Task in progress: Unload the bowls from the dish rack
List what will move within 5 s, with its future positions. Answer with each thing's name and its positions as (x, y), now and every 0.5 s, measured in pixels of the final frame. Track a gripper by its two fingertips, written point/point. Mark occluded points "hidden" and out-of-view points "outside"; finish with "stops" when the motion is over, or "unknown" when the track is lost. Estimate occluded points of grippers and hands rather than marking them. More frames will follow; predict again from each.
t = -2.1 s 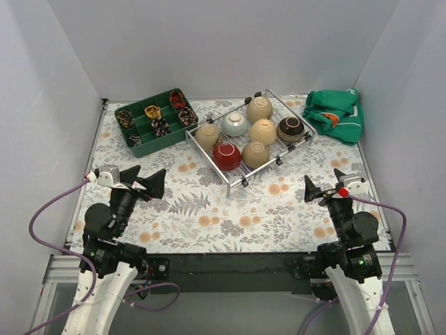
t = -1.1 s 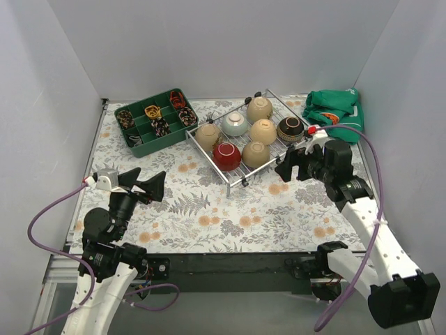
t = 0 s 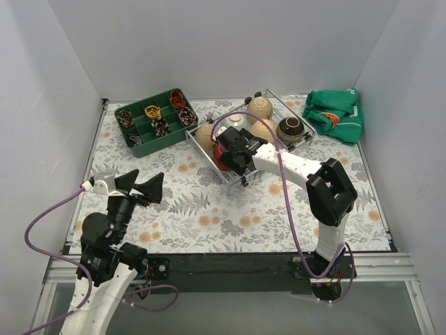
robot's left gripper: (138, 169)/(162, 171) (139, 169)/(163, 172) (139, 169)/(163, 172) (139, 169)/(163, 172) (139, 170)/(163, 172) (139, 170)/(163, 172) (140, 170)/(164, 172) (142, 170)/(166, 171) (147, 170)/(171, 172) (155, 171)/(179, 173) (168, 169)/(189, 171)
robot's right gripper: (244, 165)/(258, 148) (246, 167)/(258, 148) (243, 164)/(254, 146) (246, 165)/(257, 147) (246, 165)/(257, 147) (247, 162)/(257, 143) (247, 159)/(257, 143) (247, 158)/(255, 145) (247, 161)/(256, 147) (241, 160)/(252, 147) (241, 152)/(255, 141)

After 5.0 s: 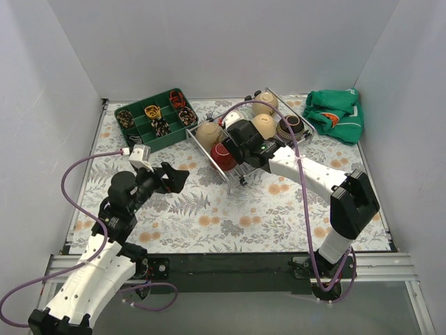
tan bowl with black interior: hidden (251, 154) (252, 153) hidden hidden hidden hidden hidden (256, 144) (255, 144) hidden
robot's right gripper: (241, 152)/(255, 141) (247, 144)/(254, 139) (243, 152)/(258, 137) (249, 156)/(261, 139) (249, 157)/(261, 140) (246, 157)/(256, 138) (247, 157)/(255, 138) (247, 156)/(255, 139) (248, 153)/(255, 140) (247, 153)/(257, 140) (244, 142)/(257, 130)

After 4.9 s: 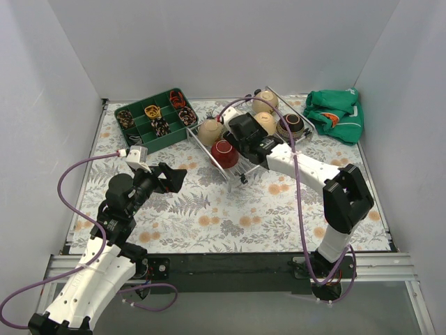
tan bowl with black interior: hidden hidden (238, 151) (232, 162) (226, 171) (217, 172) (199, 171) (180, 170) (168, 169) stops
robot's left gripper: (164, 167)/(186, 169) (172, 168)/(192, 173) (188, 163)/(205, 167) (208, 163)/(222, 166) (216, 168)/(217, 168) (204, 172)/(206, 172) (172, 175)/(173, 174) (156, 180)/(157, 179) (149, 175)/(167, 165) (140, 137)/(162, 127) (137, 142)/(160, 134)
robot's right gripper: (244, 141)/(257, 129) (241, 137)/(257, 129) (233, 154)/(248, 148) (229, 163)/(240, 158) (229, 169)/(238, 165) (233, 169)/(246, 162) (245, 173)/(263, 164) (249, 179)/(268, 169) (248, 183)/(266, 173) (244, 158)/(265, 146) (251, 143)/(267, 127)

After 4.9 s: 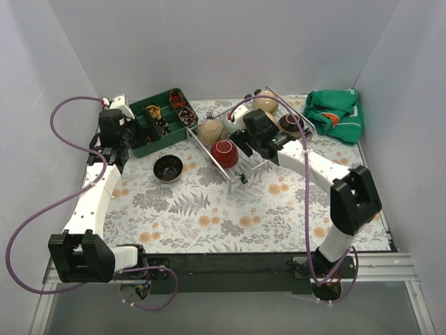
cream-yellow bowl: (263, 125) hidden (264, 124) (264, 124) (263, 125) hidden hidden (247, 141) (234, 155) (230, 165) (230, 170)
robot's left gripper: (138, 136)/(161, 129) (133, 146)/(157, 138) (132, 146)/(156, 138) (132, 148)/(157, 139) (133, 148)/(157, 140) (139, 148)/(162, 141) (150, 145)/(172, 140) (170, 152)/(190, 150) (195, 154)/(213, 154) (211, 160)/(224, 161) (222, 166)/(223, 166)
robot's right gripper: (249, 144)/(266, 128) (255, 138)/(267, 120) (253, 137)/(264, 119) (255, 134)/(264, 118) (253, 134)/(263, 120) (250, 135)/(263, 122) (241, 132)/(258, 123) (236, 139)/(254, 133) (232, 150)/(246, 147) (231, 158)/(243, 155) (234, 161)/(244, 159)

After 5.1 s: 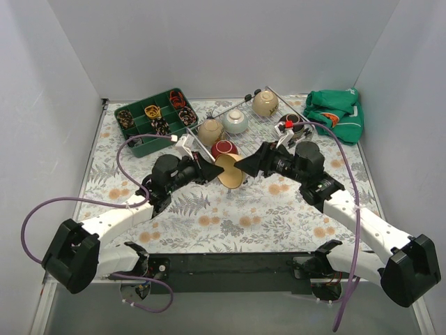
cream-yellow bowl: (230, 171) (211, 170) (178, 167) (169, 165) stops
red bowl with white interior: (224, 154) (224, 154) (224, 154) (224, 154) (224, 154) (224, 154) (224, 154) (224, 154) (224, 154) (221, 149) (219, 144)
robot's left gripper: (221, 167)/(222, 168) (198, 170)/(200, 170) (160, 171)/(162, 170) (156, 171)/(158, 170) (146, 168)/(164, 160) (152, 163)/(176, 160) (155, 164)/(179, 164) stops
robot's right gripper: (235, 163)/(245, 161) (244, 167)/(258, 161) (251, 176)/(267, 168) (253, 180)/(269, 171) (250, 180)/(266, 172) (235, 161)/(253, 159) (227, 151)/(244, 157) (224, 147)/(238, 157) (226, 147)/(237, 158) (228, 145)/(239, 153) (239, 144)/(239, 144)

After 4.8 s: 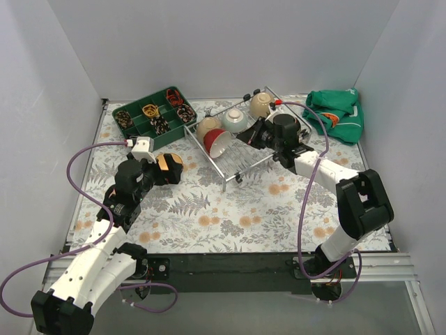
red bowl with white interior: (217, 143) (220, 145) (221, 145) (222, 145) (230, 143) (258, 151) (289, 173) (304, 184) stops
robot's left gripper: (157, 163)/(181, 164) (157, 163)/(182, 164) (158, 163)/(182, 165) (158, 163)/(182, 165) (159, 164)/(183, 165) (160, 164)/(184, 166) (160, 164)/(184, 166) (160, 164)/(184, 166) (160, 164)/(184, 166) (165, 151)/(190, 152) (195, 129)/(217, 142)
robot's right gripper: (238, 136)/(238, 136) (237, 148)/(241, 148) (231, 140)/(243, 142) (231, 145)/(236, 146) (241, 145)/(241, 145) (271, 147)/(271, 147) (310, 184)/(310, 184) (318, 189)/(318, 189) (311, 178)/(330, 188) (307, 168)/(329, 176) (296, 168)/(319, 171)

